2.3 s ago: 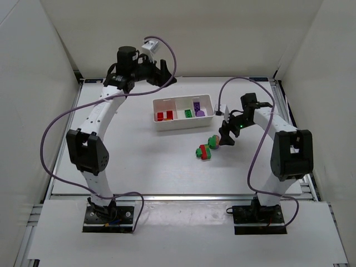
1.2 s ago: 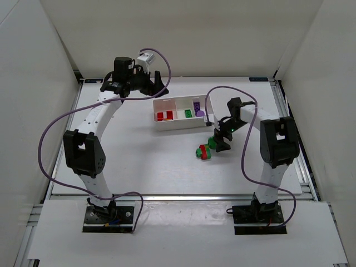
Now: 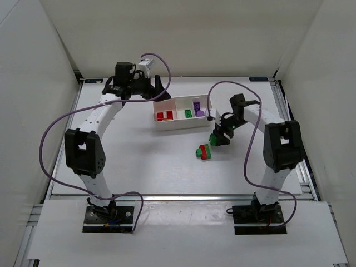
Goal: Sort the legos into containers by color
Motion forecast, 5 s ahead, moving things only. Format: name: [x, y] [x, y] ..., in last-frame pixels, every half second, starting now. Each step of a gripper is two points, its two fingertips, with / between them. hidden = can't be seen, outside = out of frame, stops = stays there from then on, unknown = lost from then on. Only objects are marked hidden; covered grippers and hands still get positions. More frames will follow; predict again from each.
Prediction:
purple rounded lego with orange print: hidden hidden hidden hidden hidden hidden hidden hidden [189, 105] [190, 95] [188, 91]
long green lego: [215, 139] [209, 119] [195, 104] [192, 104] [191, 102] [190, 102] [190, 102] [190, 104] [186, 104] [187, 94] [185, 91]
small green lego: [212, 139] [205, 119] [191, 105] [188, 104] [187, 102] [186, 102] [185, 102] [186, 104] [182, 103] [183, 93] [181, 89]
robot's left gripper: [160, 93]/[170, 96] [174, 103]/[180, 105] [180, 105]/[186, 105] [183, 104]/[188, 104] [184, 103]/[188, 103] [185, 102]/[187, 102] [185, 102]/[187, 102] [186, 105]/[189, 106] [180, 104]/[182, 105] [182, 93]/[183, 94] [180, 91]/[181, 92]
robot's right gripper: [216, 145]/[216, 135] [207, 125]/[210, 114] [193, 110]/[196, 98] [189, 112]/[192, 99] [187, 110]/[190, 97] [187, 109]/[190, 97] [187, 109]/[191, 96] [188, 109]/[194, 92] [213, 90]/[219, 85] [198, 92]/[197, 92] [190, 92]/[189, 92]

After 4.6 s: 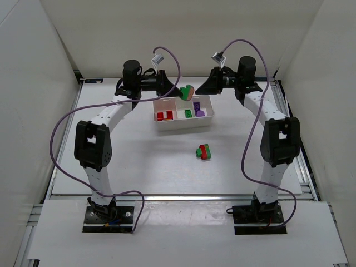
purple rounded lego with orange print: [190, 93] [188, 91] [188, 90] [187, 90] [188, 91] [189, 92] [189, 93] [189, 93] [189, 93] [194, 94] [198, 97]
long green lego: [187, 92] [185, 90] [184, 90] [184, 89] [185, 90] [186, 91] [186, 92] [186, 92] [186, 92] [180, 88] [176, 86]
small green lego: [183, 91] [181, 88] [181, 88] [180, 87] [181, 88] [182, 90] [182, 90] [182, 91] [182, 91] [176, 87] [172, 83]
robot's left gripper: [182, 93]/[183, 94] [180, 91]/[181, 91] [180, 90]/[180, 91] [180, 90]/[181, 90] [180, 90]/[181, 91] [181, 91]/[182, 92] [181, 92]/[182, 93] [182, 93]/[182, 93] [182, 92]/[182, 93] [178, 90]/[179, 91] [172, 85]/[173, 86]
robot's right gripper: [196, 92]/[195, 92] [189, 93]/[188, 93] [187, 94]/[186, 94] [188, 93]/[186, 93] [189, 94]/[187, 93] [194, 95]/[193, 94] [193, 94]/[191, 93] [189, 94]/[188, 94] [188, 93]/[188, 93] [193, 96]/[192, 96] [199, 97]/[199, 97]

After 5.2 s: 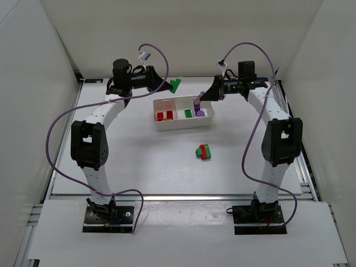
purple rounded lego with orange print: [199, 98] [202, 104] [206, 113] stops
small green lego: [172, 83] [167, 83] [167, 84] [168, 85] [174, 87] [177, 88] stops
robot's left gripper: [171, 85]/[172, 86] [166, 86]/[168, 86] [166, 86]/[168, 87] [167, 87]/[169, 88] [172, 89]/[173, 90] [177, 91]/[177, 92] [177, 87]/[177, 88] [177, 87]/[177, 88] [177, 87]/[177, 88] [175, 85]/[175, 86] [175, 85]/[176, 85]
robot's right gripper: [200, 99]/[201, 98] [203, 104]/[206, 102] [201, 109]/[209, 104] [195, 96]/[198, 87] [193, 88]/[194, 87] [189, 85]/[187, 84] [188, 87]/[186, 86] [182, 87]/[180, 84] [181, 87]/[180, 86] [182, 94]/[182, 92] [182, 97]/[182, 95]

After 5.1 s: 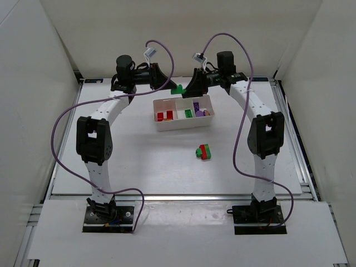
long green lego: [179, 91] [179, 91] [180, 91] [180, 93] [179, 92] [179, 92] [179, 92] [179, 91] [179, 95] [179, 99] [183, 108]
small green lego: [179, 87] [179, 88] [179, 88] [179, 89] [178, 88] [178, 88] [179, 87] [177, 82] [171, 74] [166, 81] hidden
robot's left gripper: [176, 85]/[176, 86] [177, 87]/[177, 88] [181, 92]/[180, 93] [180, 88]/[180, 89] [181, 89]/[180, 90] [181, 88]/[180, 89] [180, 87]/[180, 88] [180, 81]/[181, 82] [173, 73]/[174, 74] [166, 83]/[170, 82] [157, 79]/[162, 79]
robot's right gripper: [182, 96]/[182, 94] [183, 95]/[182, 94] [183, 95]/[182, 94] [183, 97]/[182, 95] [182, 97]/[181, 95] [182, 96]/[181, 94] [182, 96]/[181, 94] [182, 96]/[181, 94] [184, 99]/[184, 97] [187, 106]/[189, 103] [187, 112]/[190, 108]

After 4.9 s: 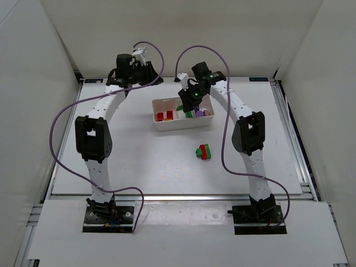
long green lego: [182, 107] [185, 113] [182, 115] stops
robot's left gripper: [157, 80]/[162, 80] [157, 80]/[162, 80] [174, 87]/[178, 88] [183, 105]/[187, 105] [182, 105]/[191, 106] [180, 110]/[185, 117] [186, 146]/[188, 156] [193, 141]/[196, 151] [195, 145]/[198, 154] [197, 147]/[199, 157] [199, 148]/[201, 157]
robot's right gripper: [184, 111]/[187, 108] [187, 115]/[195, 106] [195, 96]/[208, 87] [215, 100]/[229, 93] [217, 113]/[227, 106] [225, 122]/[234, 116] [231, 123]/[241, 117] [234, 125]/[245, 118] [236, 127]/[247, 121] [237, 126]/[248, 121] [239, 126]/[250, 122]

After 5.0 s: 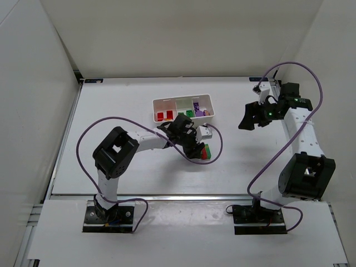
small green lego: [199, 152] hidden hidden [198, 130] [198, 130] [198, 127] [197, 125] [197, 124] [195, 125] [185, 118] hidden
red and green lego stack: [205, 152] [206, 152] [205, 146] [206, 129] [205, 129] [205, 125] [205, 123] [205, 121] [213, 116] [217, 114] [218, 115]
robot's left gripper: [199, 149]/[201, 157] [200, 150]/[201, 156] [199, 143]/[201, 149] [198, 125]/[200, 132] [198, 125]/[200, 132] [198, 121]/[200, 128] [197, 119]/[199, 126] [197, 118]/[199, 125] [197, 118]/[199, 125] [183, 113]/[186, 120] [184, 101]/[188, 106]
robot's right gripper: [239, 127]/[250, 122] [239, 128]/[250, 124] [232, 121]/[239, 122] [219, 107]/[219, 110] [210, 113]/[210, 115] [208, 117]/[208, 118] [203, 118]/[203, 119] [202, 114]/[202, 115] [209, 110]/[208, 111] [216, 109]/[216, 110] [217, 109]/[218, 110]

